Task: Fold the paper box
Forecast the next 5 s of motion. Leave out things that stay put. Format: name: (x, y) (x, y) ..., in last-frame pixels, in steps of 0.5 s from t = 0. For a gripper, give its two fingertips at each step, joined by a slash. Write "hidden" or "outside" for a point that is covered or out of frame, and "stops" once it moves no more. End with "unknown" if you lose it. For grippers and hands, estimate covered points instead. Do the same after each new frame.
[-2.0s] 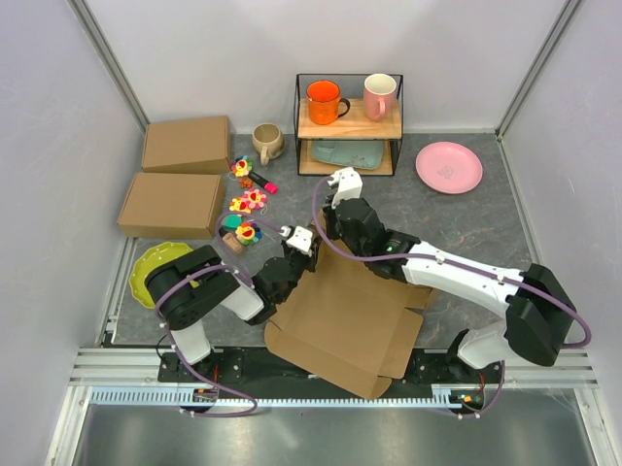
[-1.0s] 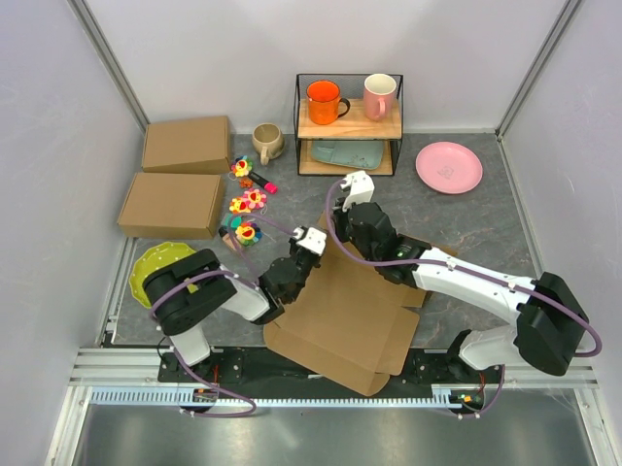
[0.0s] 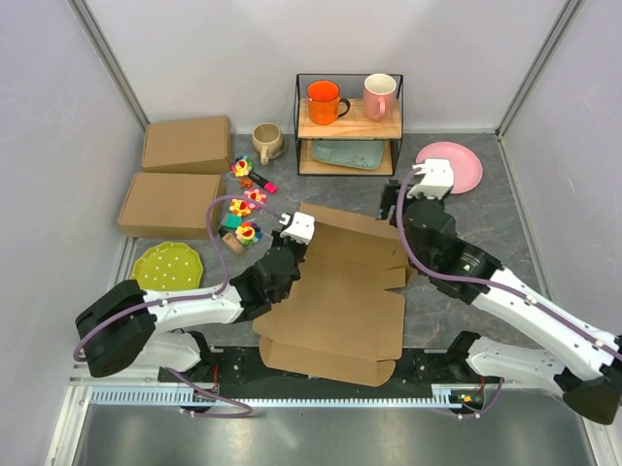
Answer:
robot's right gripper: (385, 189)/(418, 191) (404, 220)/(432, 223) (411, 227)/(439, 231) (410, 249)/(435, 254) (409, 245)/(421, 247) (412, 243)/(412, 243) (398, 246)/(398, 246) (382, 249)/(395, 248) (431, 209)/(445, 213) (444, 229)/(449, 232) (407, 235)/(419, 241)

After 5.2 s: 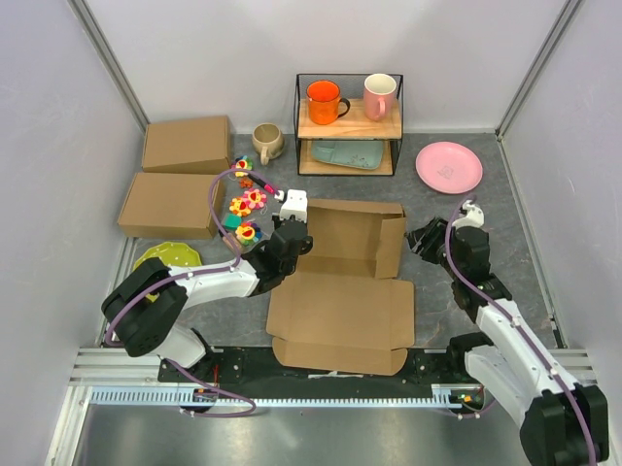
brown cardboard box with flaps: (344, 288) (345, 287) (348, 283) (351, 281) (353, 281) (353, 282) (353, 282) (352, 280) (351, 277) stops
robot's right gripper: (406, 233)/(419, 238) (392, 234)/(407, 237) (382, 226)/(397, 229) (397, 225)/(398, 226) (399, 222)/(399, 222) (396, 224)/(410, 226) (398, 224)/(398, 224) (399, 229)/(402, 229) (387, 231)/(412, 233) (396, 218)/(424, 222) (395, 200)/(419, 207)

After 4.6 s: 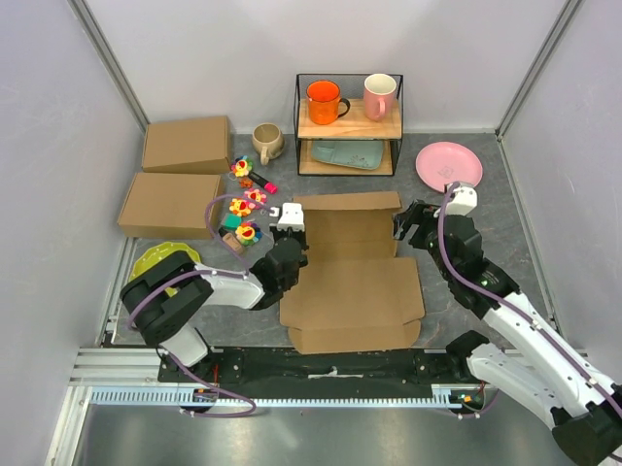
robot's left gripper: (295, 216)/(295, 216) (297, 216)/(297, 216) (298, 216)/(299, 216) (284, 224)/(308, 231) (276, 227)/(304, 237) (287, 208)/(309, 208) (296, 217)/(307, 215) (297, 215)/(306, 213) (294, 217)/(308, 214) (295, 205)/(309, 201) (300, 211)/(309, 208)
robot's right gripper: (396, 215)/(423, 219) (391, 193)/(415, 201) (389, 201)/(407, 207) (390, 200)/(406, 205) (393, 208)/(409, 213) (391, 209)/(408, 214) (390, 212)/(407, 216) (392, 207)/(414, 213) (393, 208)/(408, 213) (394, 211)/(408, 215) (394, 205)/(415, 212)

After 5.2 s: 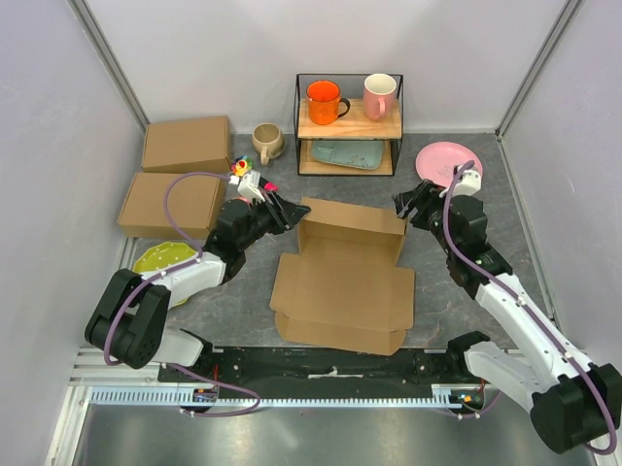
brown cardboard box with flaps: (345, 276) (345, 276) (342, 279) (344, 279) (345, 279) (345, 279) (345, 279) (345, 279) (323, 254) (321, 204) (328, 184)
robot's left gripper: (300, 211)/(308, 208) (300, 211)/(309, 208) (290, 218)/(298, 216) (282, 213)/(297, 209) (264, 191)/(279, 187) (243, 239)/(259, 234) (235, 244)/(251, 237) (233, 246)/(250, 239) (228, 238)/(245, 231) (197, 195)/(217, 190) (206, 207)/(226, 202)
robot's right gripper: (396, 195)/(417, 201) (394, 217)/(407, 221) (389, 217)/(405, 221) (394, 216)/(416, 222) (402, 191)/(427, 195) (340, 246)/(364, 224) (347, 248)/(360, 227) (358, 226)/(364, 216) (364, 210)/(364, 210) (426, 185)/(426, 185) (396, 234)/(396, 234)

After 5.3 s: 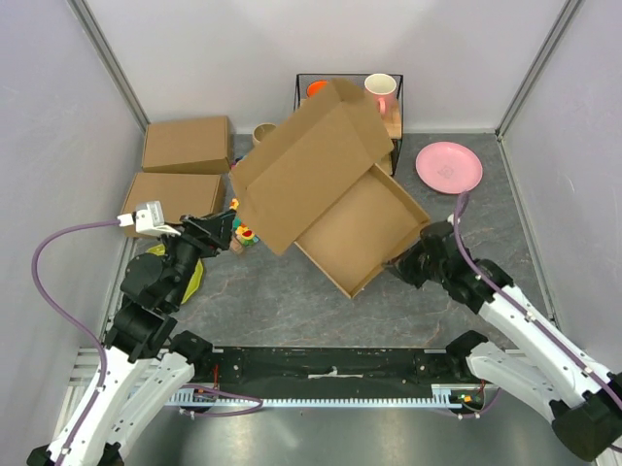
brown cardboard box with flaps: (328, 186) (335, 218) (343, 231) stops
robot's left gripper: (214, 212)/(233, 208) (221, 220)/(238, 215) (223, 221)/(240, 216) (228, 238)/(249, 229) (225, 242)/(243, 222) (226, 248)/(241, 230) (231, 254)/(239, 244) (223, 230)/(229, 222) (345, 238)/(354, 238) (366, 265)/(374, 270) (351, 268)/(360, 274)
robot's right gripper: (385, 265)/(385, 265) (382, 292)/(382, 292) (365, 267)/(382, 287) (361, 240)/(386, 242) (363, 240)/(387, 238) (367, 234)/(391, 231) (368, 235)/(393, 232) (371, 234)/(397, 231) (389, 212)/(417, 211) (407, 215)/(436, 215) (405, 215)/(435, 215)

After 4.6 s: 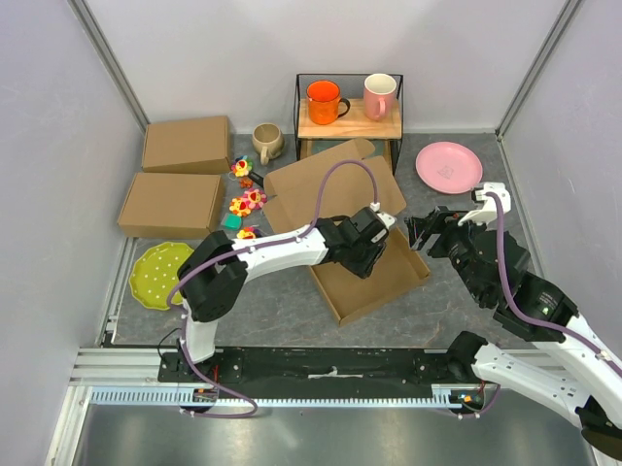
small beige bottle with black cap: hidden hidden (359, 274) (359, 274) (355, 274) (349, 273) (344, 271) (342, 271) (342, 271) (341, 278) (340, 285)
robot's left gripper: (360, 268)/(368, 273) (350, 266)/(361, 272) (342, 268)/(356, 275) (280, 283)/(293, 282) (261, 286)/(272, 284) (260, 287)/(273, 285) (248, 233)/(271, 224) (271, 192)/(290, 185) (276, 198)/(291, 195) (289, 202)/(290, 202) (283, 214)/(283, 214)
robot's right gripper: (406, 215)/(436, 215) (405, 215)/(434, 215) (401, 218)/(434, 220) (403, 238)/(436, 242) (391, 249)/(420, 252) (378, 275)/(402, 277) (386, 245)/(419, 249) (394, 233)/(429, 236) (397, 228)/(432, 230) (402, 220)/(438, 223) (407, 207)/(442, 214)

